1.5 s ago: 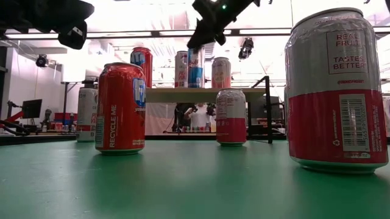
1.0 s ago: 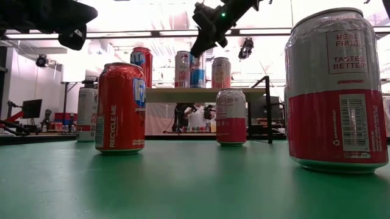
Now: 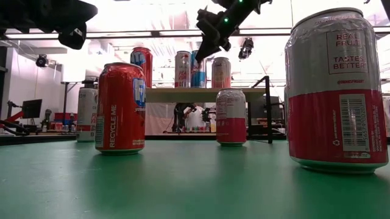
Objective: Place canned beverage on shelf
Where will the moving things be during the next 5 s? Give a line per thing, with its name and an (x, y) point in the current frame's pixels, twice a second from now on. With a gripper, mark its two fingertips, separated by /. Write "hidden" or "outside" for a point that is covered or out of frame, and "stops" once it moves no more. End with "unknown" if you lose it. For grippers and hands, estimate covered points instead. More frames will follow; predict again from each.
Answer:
robot's left gripper: (95, 10)/(95, 10) (98, 13)/(98, 13) (98, 13)/(98, 13) (98, 13)/(98, 13) (98, 15)/(98, 15) (97, 22)/(97, 22) stops
robot's right gripper: (196, 60)/(197, 60) (195, 60)/(196, 60) (195, 60)/(196, 60) (196, 60)/(196, 60) (195, 60)/(196, 60) (195, 60)/(196, 60) (196, 60)/(196, 60) (196, 59)/(197, 60) (199, 63)/(200, 63) (197, 49)/(197, 49) (196, 57)/(196, 57)

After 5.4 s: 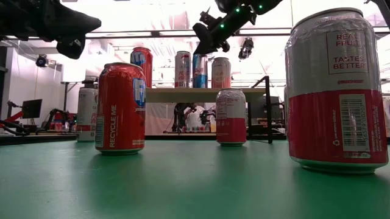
robot's left gripper: (98, 22)/(98, 22) (98, 18)/(98, 18) (101, 7)/(101, 7) outside outside outside outside outside (106, 1)/(106, 1) (98, 0)/(98, 0) (103, 2)/(103, 2)
robot's right gripper: (194, 59)/(194, 59) (195, 44)/(195, 44) (185, 5)/(185, 5) outside (242, 28)/(242, 28) (251, 36)/(251, 36) (243, 34)/(243, 34) (213, 45)/(213, 45) (208, 50)/(208, 50) (215, 54)/(215, 54) (204, 57)/(204, 57)

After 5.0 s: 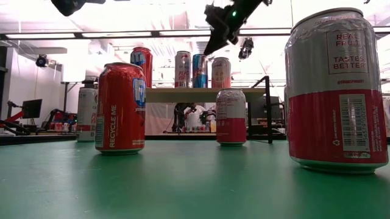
red Fanta can: (121, 108) (121, 108) (121, 108) (121, 108) (121, 108) (121, 108) (121, 108) (121, 108) (121, 108) (121, 108) (118, 101)
robot's left gripper: (103, 2)/(103, 2) (106, 7)/(106, 7) (107, 9)/(107, 9) (112, 16)/(112, 16) (104, 28)/(104, 28) (87, 21)/(87, 21) (104, 36)/(99, 24) (121, 61)/(116, 50) (124, 69)/(122, 62) (128, 77)/(127, 72) (124, 72)/(122, 67)
robot's right gripper: (204, 57)/(204, 57) (198, 63)/(198, 63) (197, 62)/(197, 62) (192, 38)/(192, 38) (197, 38)/(197, 38) (214, 41)/(214, 41) (227, 41)/(227, 41) (231, 38)/(231, 38) (231, 38)/(231, 38) (231, 48)/(230, 48) (219, 50)/(219, 50)

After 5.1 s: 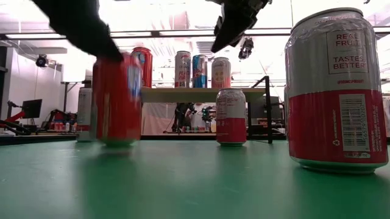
red Fanta can: (117, 99) (112, 30) (116, 23) (120, 23) (120, 24) (124, 27) (148, 38) (173, 61) (175, 65) (177, 66) (179, 67)
robot's left gripper: (125, 62)/(121, 54) (117, 0)/outside outside outside outside outside outside outside stops
robot's right gripper: (214, 47)/(214, 47) (184, 10)/(183, 15) outside/(161, 23) outside/(140, 13) outside/(118, 18) outside/(120, 17) (141, 20)/(154, 34) (162, 53)/(178, 61) (166, 56)/(182, 63) (166, 57)/(184, 64) (167, 58)/(186, 65)

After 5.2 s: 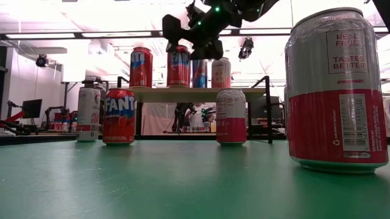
robot's left gripper: outside outside (123, 12)/(123, 8) (135, 49)/(135, 49) (140, 58)/(140, 58) (144, 62)/(144, 62) (146, 53)/(146, 53) (133, 9)/(133, 9) outside outside (105, 1)/(105, 1)
robot's right gripper: (168, 52)/(187, 59) (169, 12)/(184, 23) (196, 20)/(198, 22) (194, 30)/(194, 30) (194, 31)/(194, 31) (194, 31)/(194, 32) (193, 54)/(193, 54) (197, 62)/(197, 62) (195, 61)/(196, 61) stops

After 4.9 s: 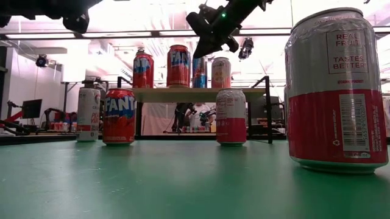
red Fanta can: (179, 66) (178, 66) (172, 66) (169, 67) (165, 67) (162, 67) (158, 66) (155, 66) (151, 66) (149, 66) (147, 66)
robot's left gripper: outside outside outside outside outside (109, 1)/(109, 1) (109, 1)/(109, 1) (109, 0)/(109, 0) (110, 2)/(110, 2) (114, 5)/(114, 5) (119, 10)/(119, 10)
robot's right gripper: (195, 58)/(195, 58) (191, 55)/(191, 55) (184, 68)/(184, 68) (176, 72)/(176, 72) (182, 68)/(182, 68) (176, 63)/(176, 63) (175, 65)/(176, 65) (169, 68)/(169, 68) (166, 65)/(166, 65) (164, 64)/(164, 64) (160, 67)/(160, 67)

